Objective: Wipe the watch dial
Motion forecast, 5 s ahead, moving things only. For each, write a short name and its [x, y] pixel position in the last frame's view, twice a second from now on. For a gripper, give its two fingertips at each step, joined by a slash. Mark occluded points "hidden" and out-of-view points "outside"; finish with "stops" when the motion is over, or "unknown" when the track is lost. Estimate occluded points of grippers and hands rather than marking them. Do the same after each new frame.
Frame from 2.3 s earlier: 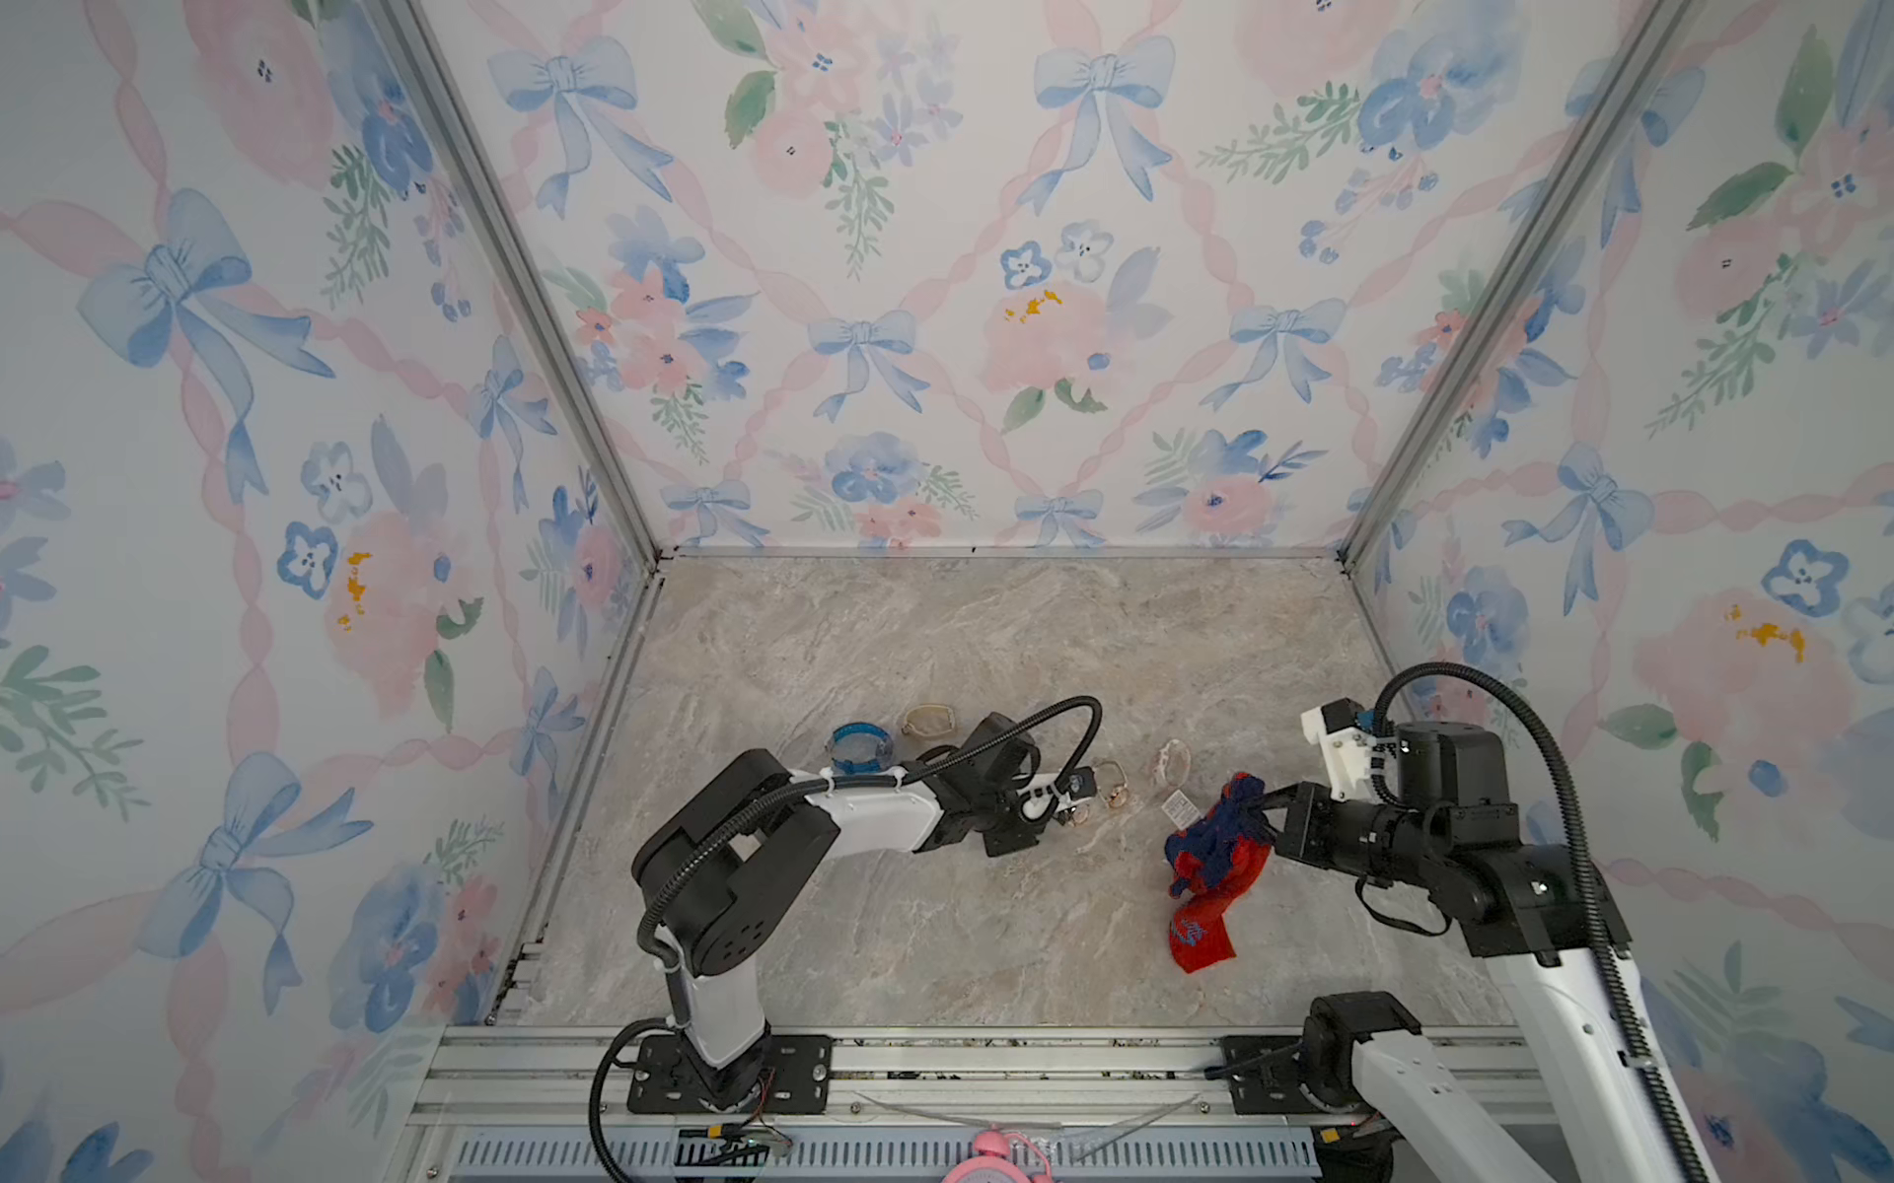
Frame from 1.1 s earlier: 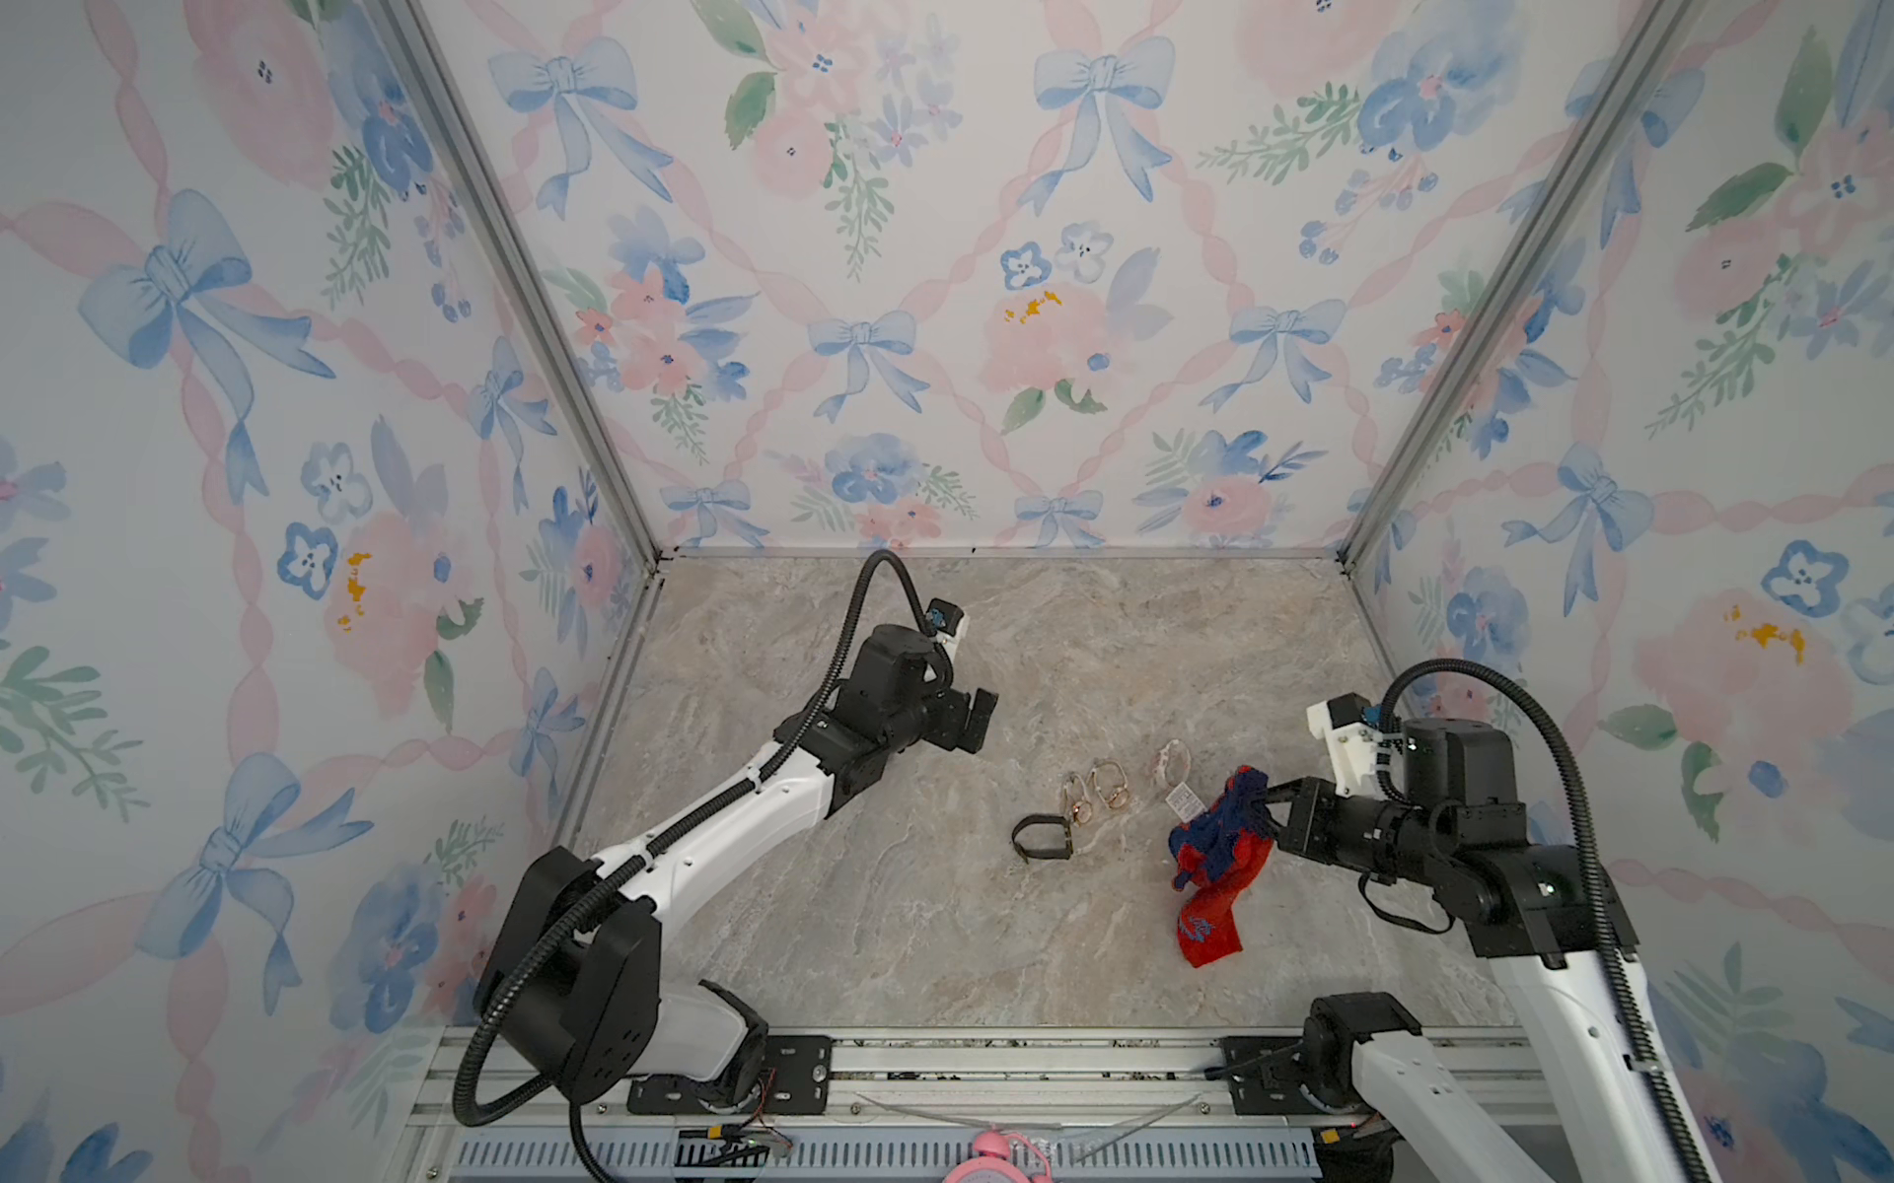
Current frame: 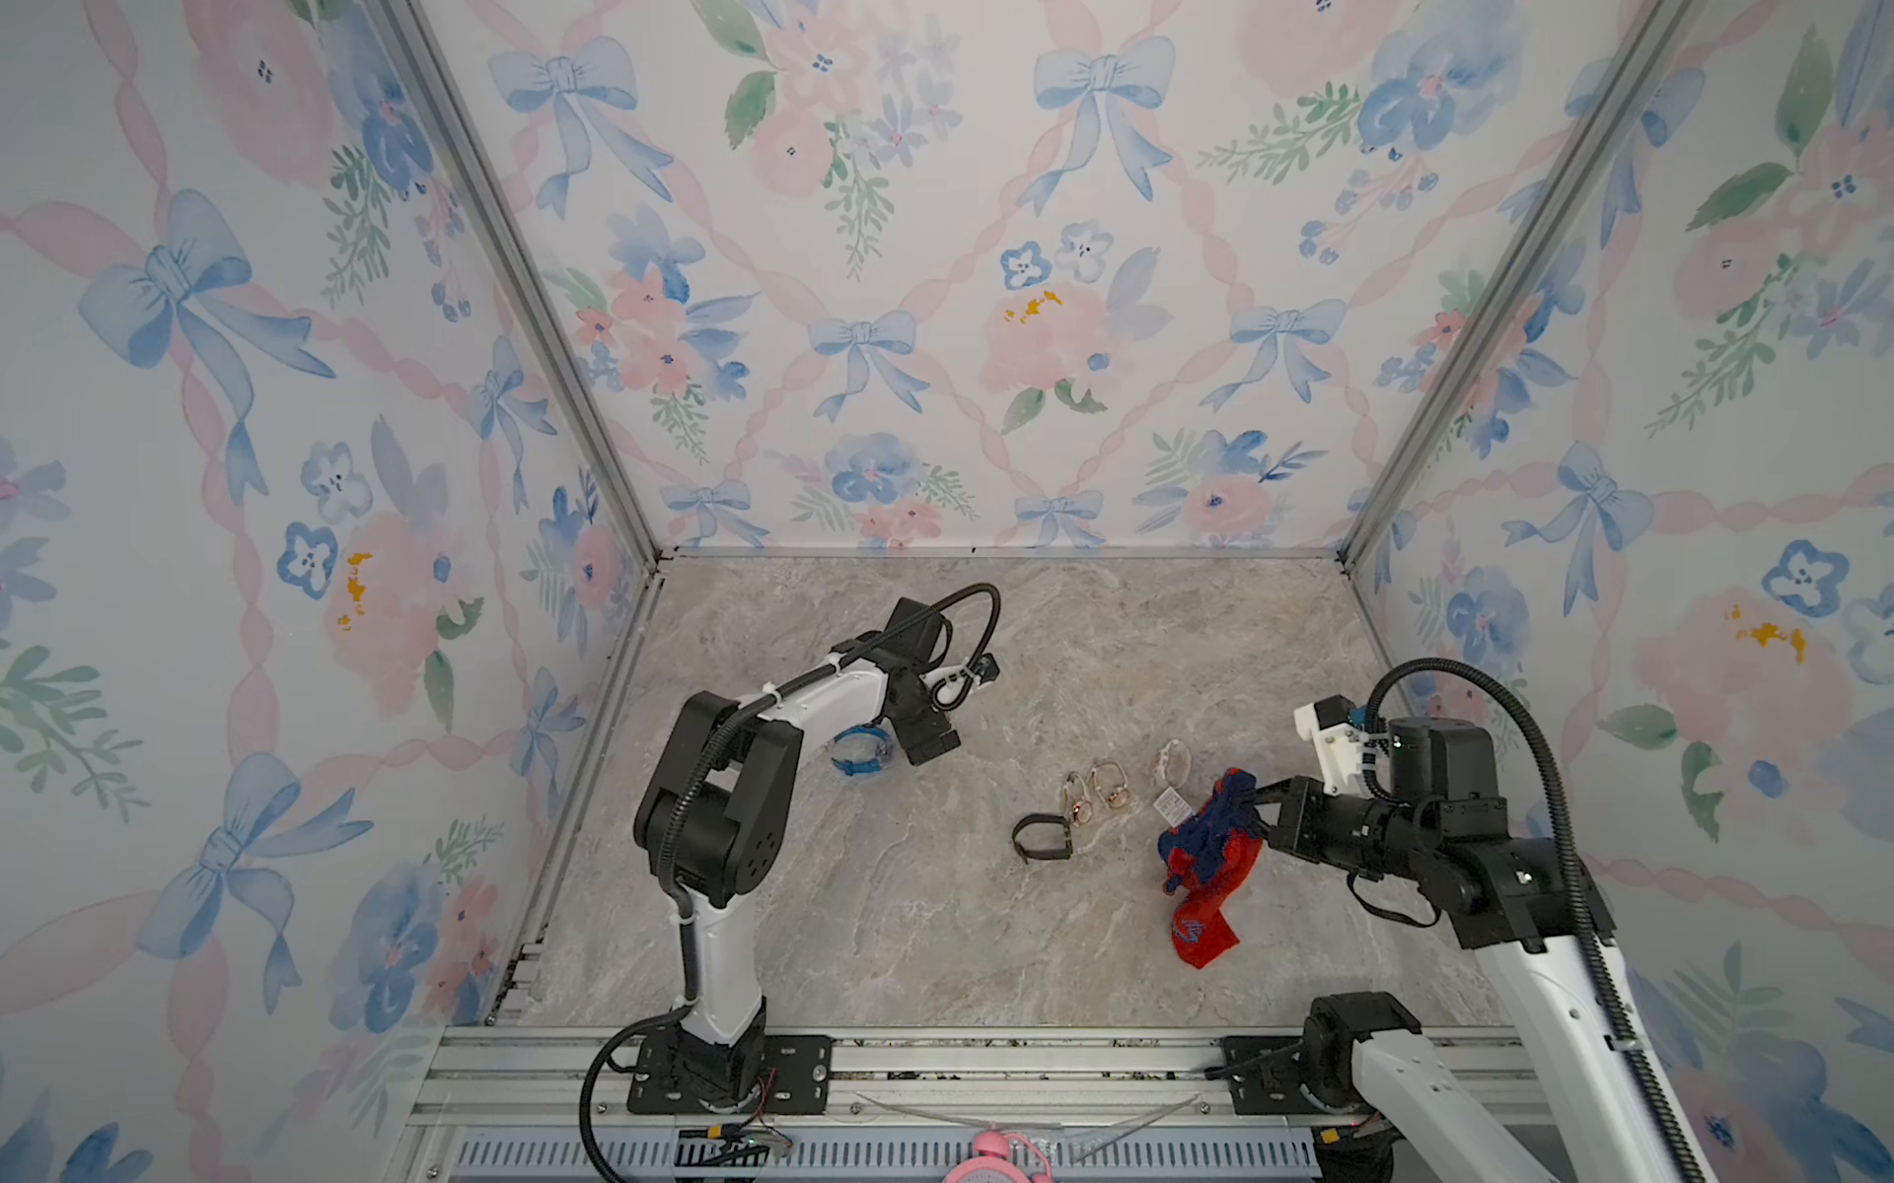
red and navy cloth: [1207, 864] [1202, 867] [1199, 867] [1199, 867] [1199, 867] [1185, 868] [1159, 871] [1145, 876] [1122, 878] [1095, 885] [1086, 897]
beige watch: hidden hidden hidden hidden hidden hidden [1015, 796] [1013, 801] [1016, 814] [1019, 830] [1015, 838]
robot's left gripper: [919, 689]/[946, 746] [926, 688]/[949, 740] [921, 691]/[940, 734] [926, 714]/[934, 731] [930, 717]/[932, 722] [964, 717]/[964, 718] [1014, 774]/[1014, 775] [1009, 789]/[1009, 790] [1015, 821]/[1016, 823] [1020, 838]/[1020, 839] [1024, 854]/[1024, 855]
robot's right gripper: [1233, 804]/[1235, 804] [1228, 808]/[1229, 809] [1224, 806]/[1225, 807] [1222, 807]/[1224, 808] [1221, 809]/[1223, 809] [1211, 805]/[1213, 806] [1160, 810]/[1161, 810] [1143, 814]/[1145, 814] [1114, 834]/[1116, 834] [1078, 834]/[1080, 834] [1047, 840]/[1049, 840]

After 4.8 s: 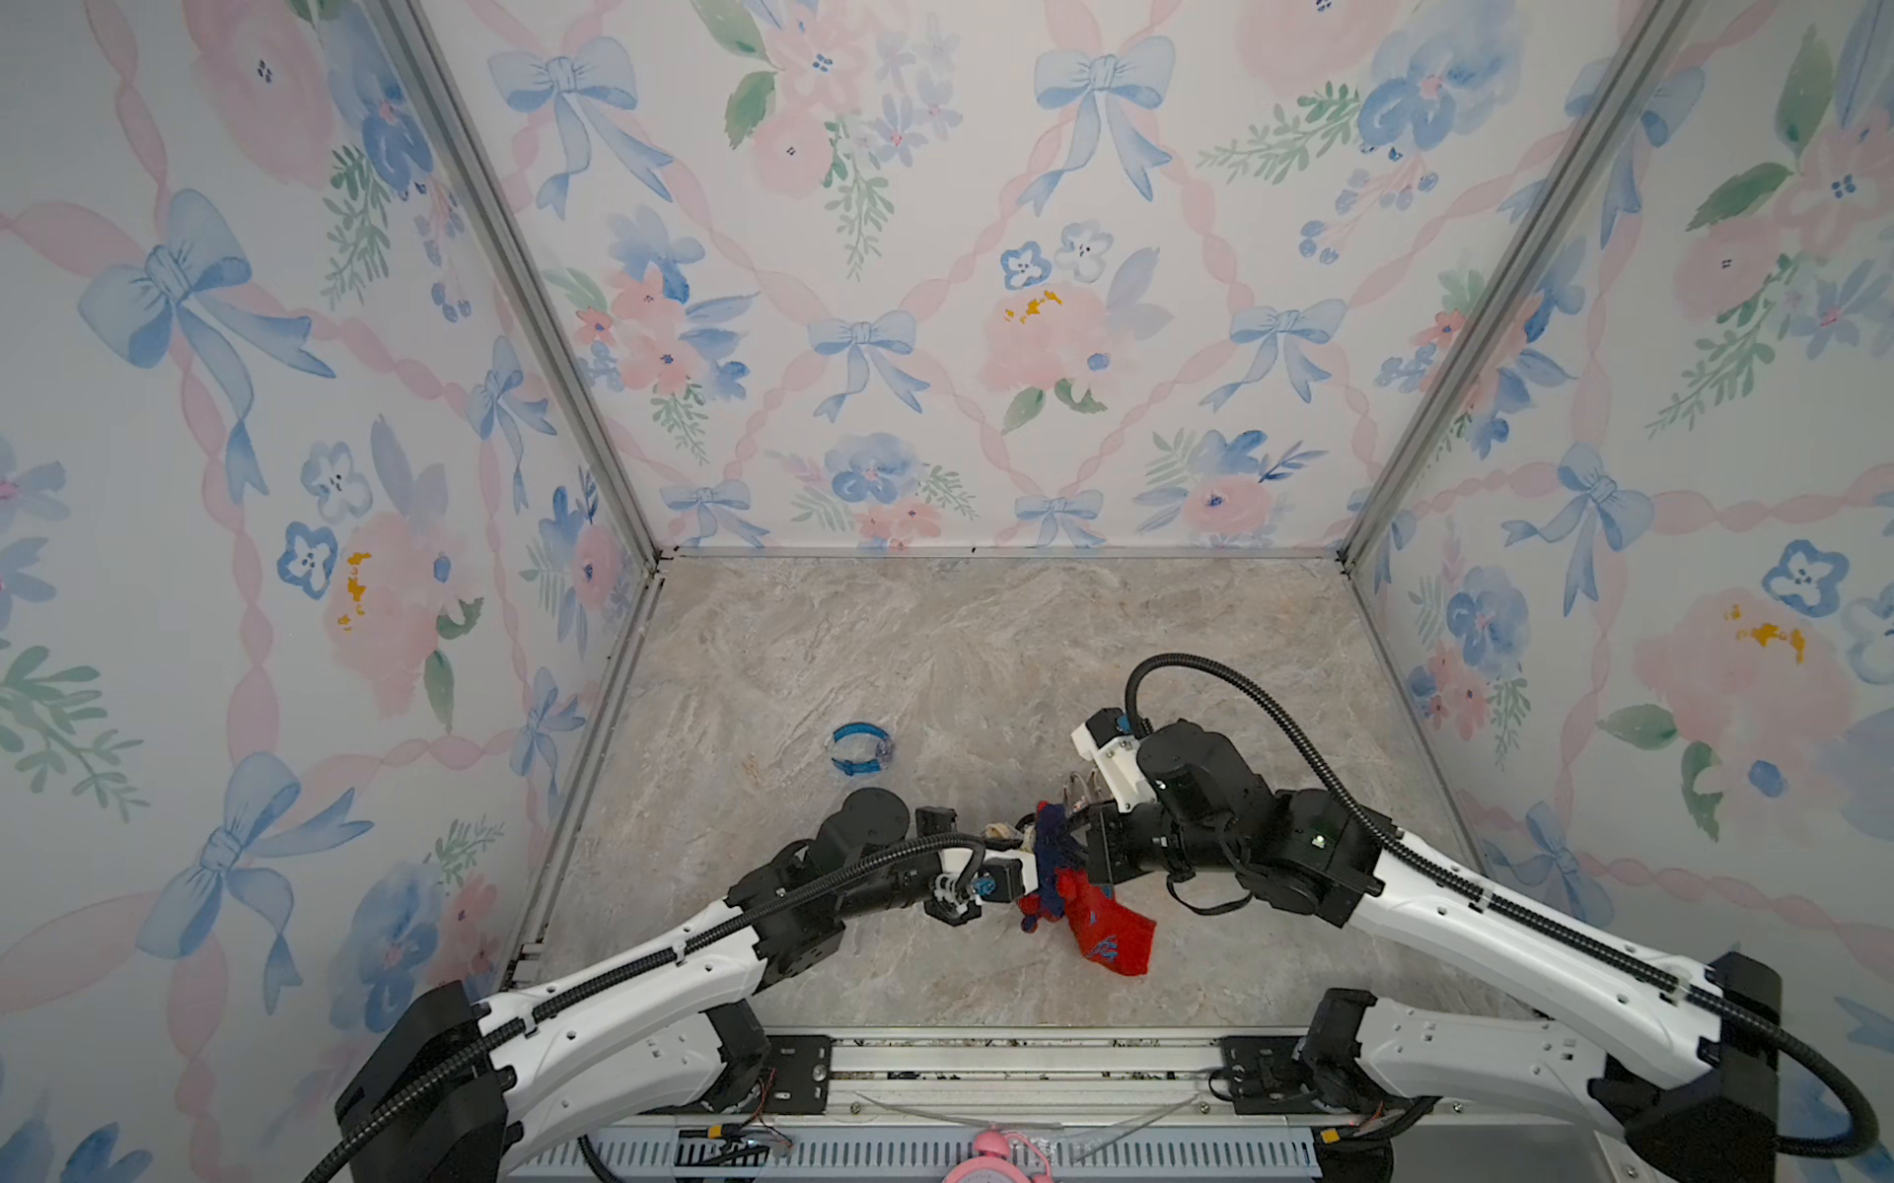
robot's right gripper: [1050, 839]/[1052, 839] [1047, 839]/[1049, 839] [1046, 840]/[1048, 840] [1048, 838]/[1050, 838] [1061, 828]/[1063, 827] [1062, 834]/[1064, 833] [1043, 842]/[1045, 842] [1098, 830]/[1100, 829] [1055, 841]/[1056, 841] [1044, 844]/[1045, 844] [1092, 833]/[1094, 833]

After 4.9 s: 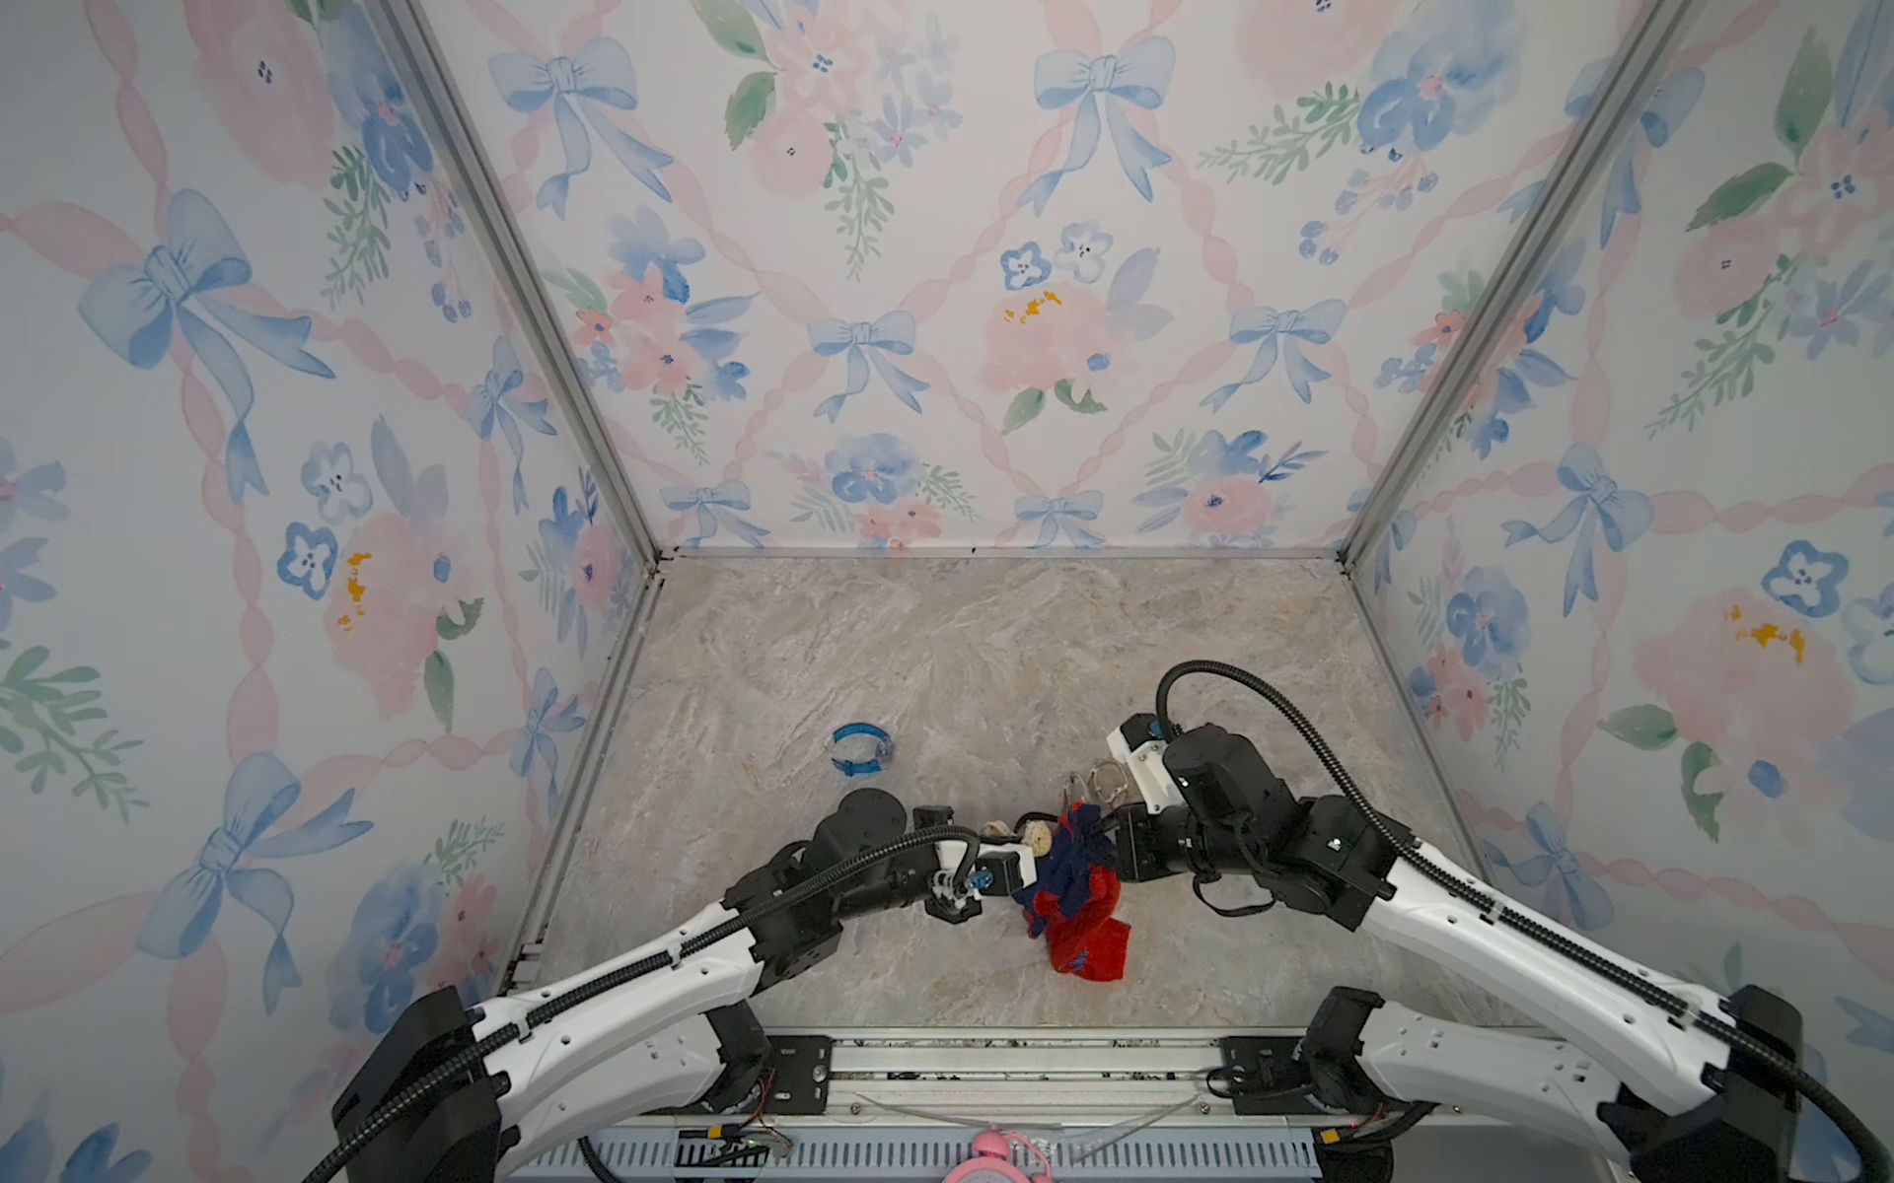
robot's right gripper: [1087, 837]/[1089, 836] [1079, 830]/[1081, 829] [1049, 842]/[1051, 841] [1100, 830]/[1102, 830] [1073, 825]/[1075, 825] [1043, 832]/[1045, 831] [1086, 823]/[1087, 823] [1049, 836]/[1051, 835] [1055, 832]/[1057, 831] [1085, 819]/[1086, 819] [1048, 825]/[1050, 824]

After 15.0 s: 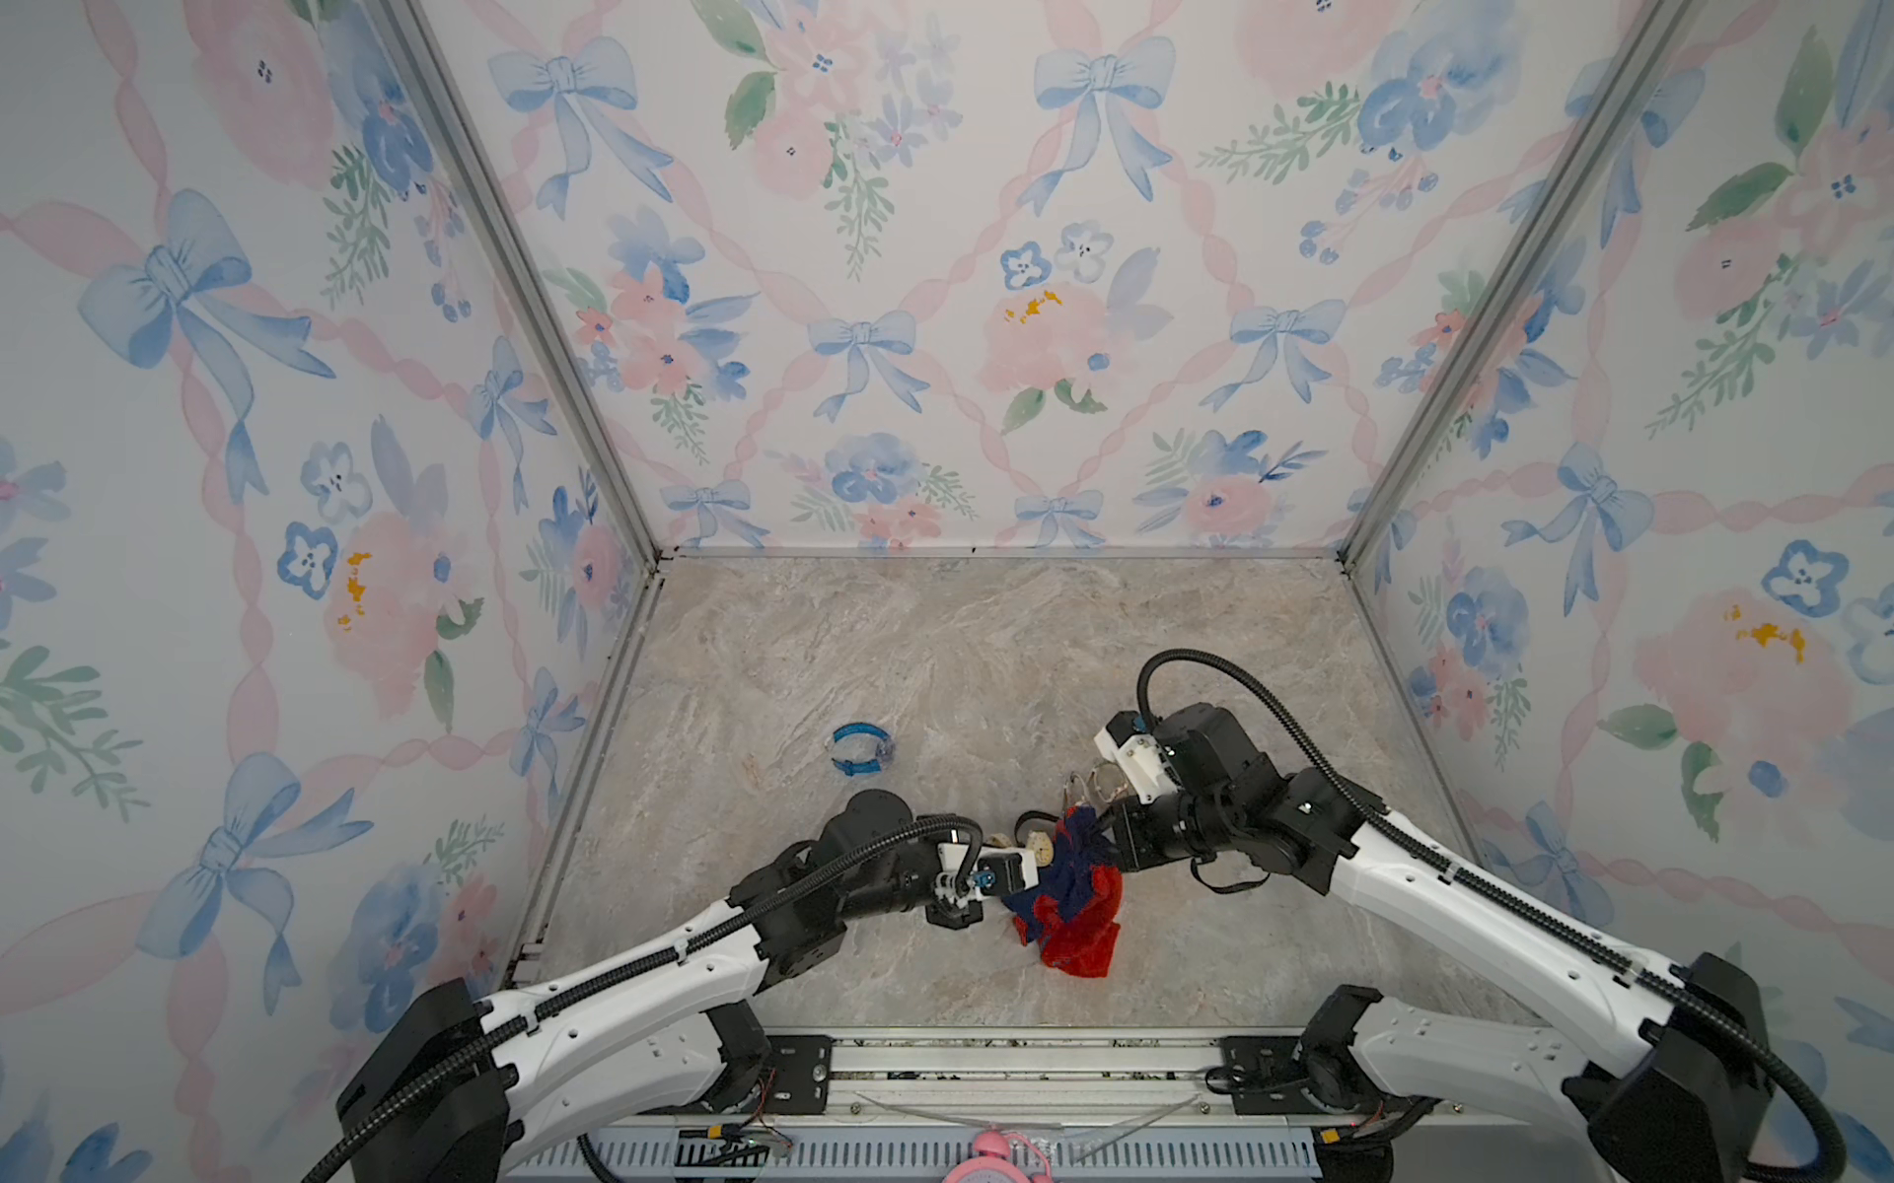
red and navy cloth: [1071, 893] [1102, 886] [1127, 887] stops
beige watch: [1030, 849] hidden hidden hidden [991, 772] stops
robot's left gripper: [1024, 855]/[1024, 856] [978, 760]/[978, 760] [994, 768]/[994, 769] [997, 763]/[1011, 785] [925, 724]/[951, 753] [871, 760]/[894, 784] [863, 765]/[884, 788] [867, 745]/[887, 768] [882, 732]/[904, 752] [896, 726]/[917, 740] [880, 735]/[903, 754]
robot's right gripper: [1086, 839]/[1088, 839] [1155, 827]/[1157, 827] [1166, 835]/[1168, 835] [1166, 843]/[1168, 843] [1157, 838]/[1158, 838] stops

